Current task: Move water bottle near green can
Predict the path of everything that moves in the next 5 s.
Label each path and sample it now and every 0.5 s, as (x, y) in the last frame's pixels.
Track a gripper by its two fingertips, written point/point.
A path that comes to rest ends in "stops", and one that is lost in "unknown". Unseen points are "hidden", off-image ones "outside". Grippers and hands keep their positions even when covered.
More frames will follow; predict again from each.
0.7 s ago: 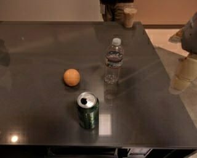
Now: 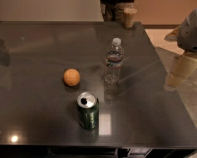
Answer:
clear plastic water bottle: (114, 62) (114, 62) (114, 62) (114, 62) (114, 62) (113, 61) (113, 61) (113, 60) (115, 61) (116, 70) (115, 81)
robot gripper: (167, 89)/(165, 39) (153, 87)/(151, 40) (138, 85)/(138, 41) (129, 79)/(130, 40) (123, 73)/(125, 38) (119, 69)/(121, 42) (116, 65)/(117, 46) (114, 63)/(115, 49) (116, 64)/(116, 50) (119, 73)/(119, 58) (120, 84)/(117, 65)

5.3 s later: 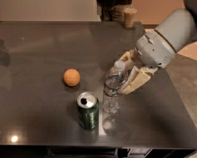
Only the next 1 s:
clear plastic water bottle: (115, 88) (114, 91) (113, 92)
robot gripper: (120, 92)/(115, 69) (120, 96)/(113, 72) (120, 97)/(111, 71)

